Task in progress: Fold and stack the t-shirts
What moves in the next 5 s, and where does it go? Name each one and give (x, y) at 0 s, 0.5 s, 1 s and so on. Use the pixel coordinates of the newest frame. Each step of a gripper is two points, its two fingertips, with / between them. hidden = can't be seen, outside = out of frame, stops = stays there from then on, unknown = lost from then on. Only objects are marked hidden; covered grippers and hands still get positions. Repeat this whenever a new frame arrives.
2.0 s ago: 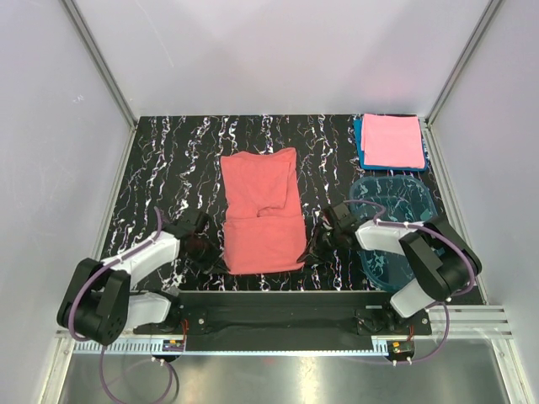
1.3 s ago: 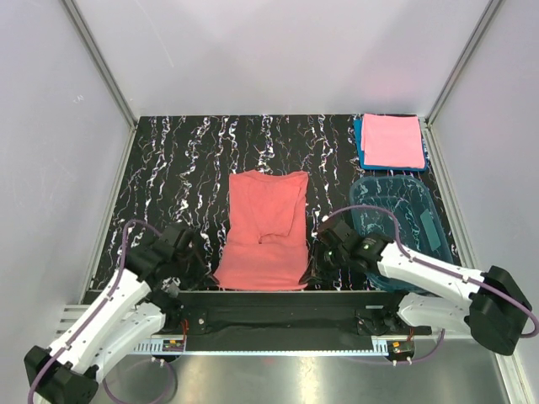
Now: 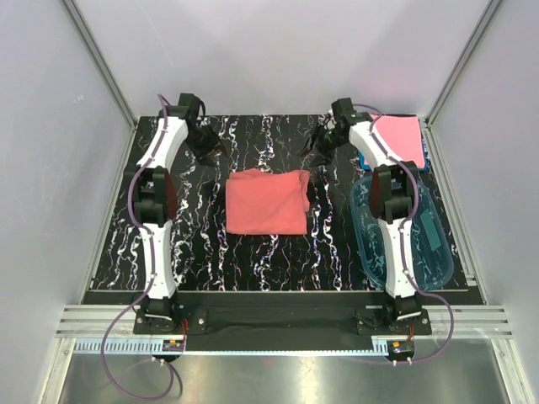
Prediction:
coral red t-shirt: (267, 203) (267, 203) (267, 203) (267, 203) (267, 203) (267, 203) (267, 203) (268, 196) (272, 187) (280, 184) (282, 184)
robot's left gripper: (217, 165)/(228, 157) (218, 177)/(232, 169) (221, 186)/(232, 181) (231, 173)/(231, 173) (223, 175)/(237, 168) (227, 181)/(234, 178) (232, 181)/(232, 181) (236, 167)/(236, 167) (248, 148)/(248, 148) (266, 152)/(270, 150) (232, 163)/(249, 154)
robot's right gripper: (298, 158)/(309, 166) (292, 174)/(307, 178) (294, 175)/(304, 176) (297, 173)/(297, 173) (298, 175)/(298, 175) (298, 175)/(298, 175) (298, 174)/(298, 174) (305, 170)/(305, 170) (312, 171)/(312, 171) (324, 177)/(324, 177) (324, 175)/(325, 175)

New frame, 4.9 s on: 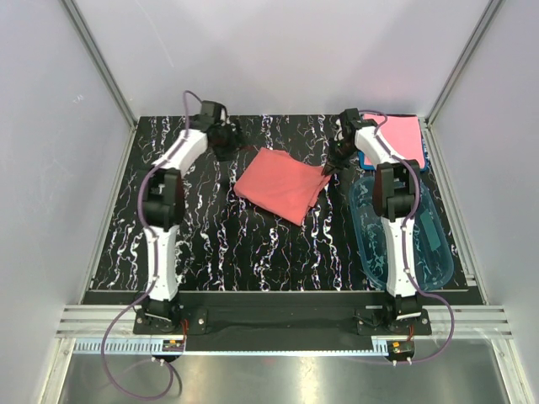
coral red t-shirt: (282, 184) (282, 193) (281, 207) (280, 221) (280, 221) (280, 220) (281, 217) (282, 218) (281, 219) (280, 219) (281, 213)
robot's left gripper: (236, 159)/(252, 150) (251, 193)/(265, 187) (246, 231)/(260, 225) (230, 238)/(246, 231) (230, 244)/(243, 239) (241, 242)/(244, 240) (229, 237)/(236, 235) (246, 217)/(249, 216) (247, 234)/(249, 233) (254, 190)/(260, 188) (257, 188)/(261, 187)
robot's right gripper: (324, 175)/(325, 175) (323, 176)/(324, 176) (313, 199)/(321, 200) (303, 184)/(318, 184) (286, 217)/(287, 217) (294, 219)/(295, 219) (300, 218)/(302, 218) (291, 211)/(293, 211) (308, 246)/(309, 247) (309, 199)/(311, 199) (311, 192)/(314, 192)

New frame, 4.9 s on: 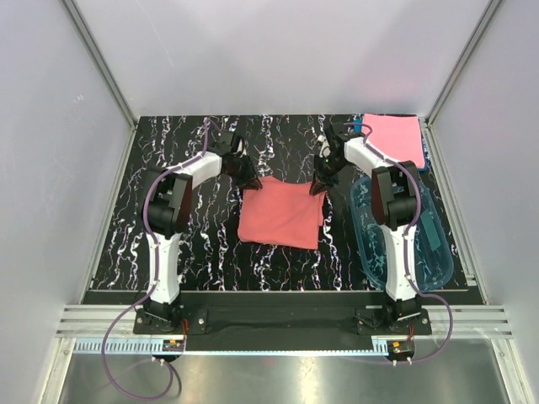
coral red t-shirt: (281, 213) (281, 214) (281, 214) (281, 214) (281, 213) (280, 211) (276, 205) (275, 205) (275, 200) stops
robot's left gripper: (257, 188)/(261, 186) (244, 193)/(250, 190) (256, 214)/(273, 213) (292, 238)/(304, 250) (306, 241)/(312, 255) (308, 240)/(308, 240) (298, 211)/(298, 211) (294, 208)/(294, 208) (295, 200)/(295, 200) stops
robot's right gripper: (311, 194)/(314, 194) (310, 180)/(331, 183) (310, 191)/(331, 195) (325, 177)/(347, 183) (335, 172)/(357, 181) (333, 173)/(354, 182) (324, 169)/(343, 180) (307, 178)/(324, 191) (305, 183)/(321, 196) (299, 182)/(313, 195) (298, 187)/(298, 187)

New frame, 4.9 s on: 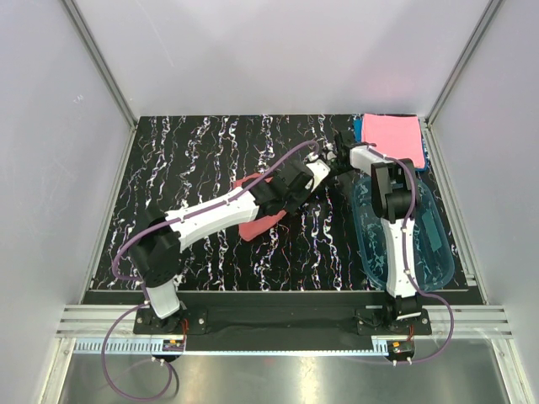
coral red t-shirt: (275, 199) (290, 192) (319, 172) (346, 151) (360, 145) (373, 139) (380, 137) (385, 136) (388, 136) (390, 138) (391, 139)
robot's left gripper: (294, 199)/(294, 199) (266, 189)/(288, 199) (234, 220)/(257, 227) (242, 220)/(265, 227) (242, 216)/(263, 222) (243, 215)/(264, 221) (245, 213)/(266, 218) (247, 213)/(267, 218) stops
robot's right gripper: (298, 187)/(300, 190) (305, 172)/(305, 172) (337, 147)/(337, 147) (362, 121)/(362, 121) (372, 108)/(372, 108) (377, 108)/(377, 108) (389, 104)/(389, 104) (401, 104)/(401, 104) (402, 108)/(402, 108) (409, 112)/(409, 112) (413, 118)/(439, 116)

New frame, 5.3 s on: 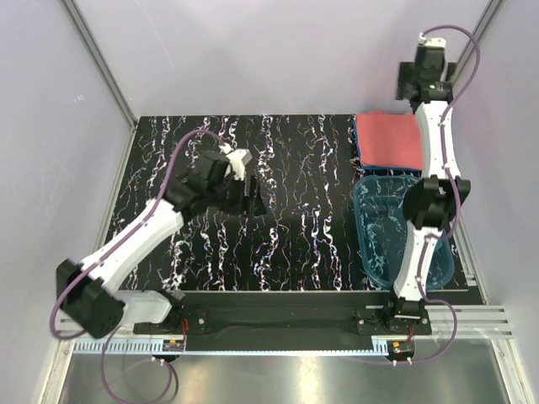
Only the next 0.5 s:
robot's left gripper: (246, 208)/(266, 212) (222, 236)/(242, 236)
robot's right gripper: (406, 93)/(437, 94) (295, 179)/(320, 184)

